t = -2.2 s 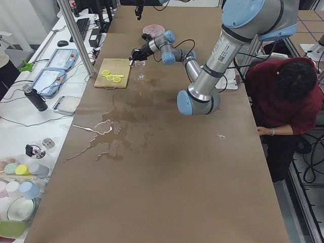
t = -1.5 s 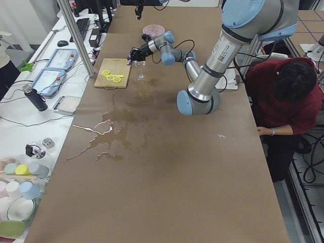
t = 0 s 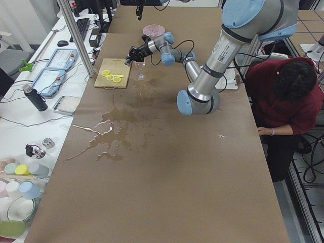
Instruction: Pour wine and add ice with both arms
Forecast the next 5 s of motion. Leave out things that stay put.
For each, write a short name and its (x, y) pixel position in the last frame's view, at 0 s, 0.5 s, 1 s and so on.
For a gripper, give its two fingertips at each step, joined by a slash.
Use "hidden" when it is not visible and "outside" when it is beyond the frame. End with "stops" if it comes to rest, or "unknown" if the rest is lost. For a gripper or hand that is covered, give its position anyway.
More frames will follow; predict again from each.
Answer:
steel jigger: (131, 58) (131, 57) (131, 57) (131, 56) (131, 56) (131, 56) (130, 53) (125, 58) (118, 66) (115, 82) (114, 98)
clear ice cube: (139, 20) (140, 21) (141, 23) (142, 24) (143, 25) (143, 26) (143, 27) (144, 28) (145, 29) (142, 32) (139, 38)
robot's left gripper: (125, 59)/(127, 61) (125, 57)/(127, 59) (126, 55)/(128, 58) (126, 56)/(127, 58) (125, 55)/(127, 58) (125, 54)/(127, 57) (125, 53)/(126, 56) (123, 53)/(125, 55) (114, 66)/(117, 67) (109, 84)/(112, 84) (111, 102)/(114, 101)
robot's right gripper: (139, 22)/(140, 21) (142, 25)/(142, 24) (142, 26)/(142, 24) (142, 27)/(143, 25) (142, 28)/(142, 27) (142, 28)/(143, 27) (143, 30)/(144, 28) (144, 30)/(144, 29) (145, 31)/(145, 30) (143, 35)/(144, 33) (139, 40)/(139, 38)

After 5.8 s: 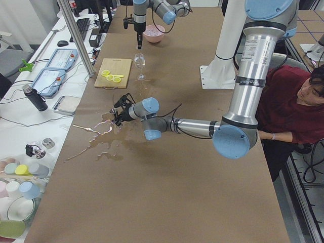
steel jigger: (116, 118) (115, 125) (115, 131) stops
clear ice cube: (140, 49) (138, 51) (137, 53) (138, 53) (138, 54) (139, 56) (140, 61) (140, 64) stops
robot's left gripper: (113, 124)/(115, 121) (111, 129)/(113, 126) (111, 135)/(113, 132) (114, 134)/(115, 131) (114, 131)/(115, 129) (113, 130)/(115, 127) (112, 130)/(115, 125) (111, 129)/(115, 124) (110, 131)/(117, 121) (111, 134)/(118, 123) (114, 136)/(121, 124)
robot's right gripper: (140, 52)/(140, 50) (139, 53)/(139, 52) (138, 55)/(138, 53) (138, 56)/(138, 54) (139, 56)/(139, 54) (138, 54)/(138, 48) (135, 35)/(136, 30) (135, 18)/(136, 13) (138, 14)/(139, 9) (140, 14)/(140, 10) (142, 14)/(143, 9)

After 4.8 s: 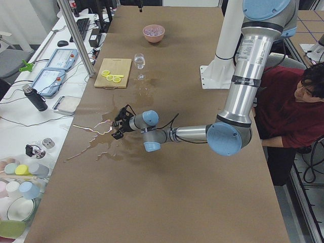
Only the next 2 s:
robot's left gripper: (113, 135)/(120, 125) (117, 135)/(123, 123) (116, 131)/(122, 117) (113, 138)/(120, 123) (112, 148)/(120, 132)
robot's right gripper: (141, 14)/(142, 9) (145, 14)/(145, 9) (149, 14)/(149, 9) (150, 12)/(150, 7) (150, 7)/(151, 2)

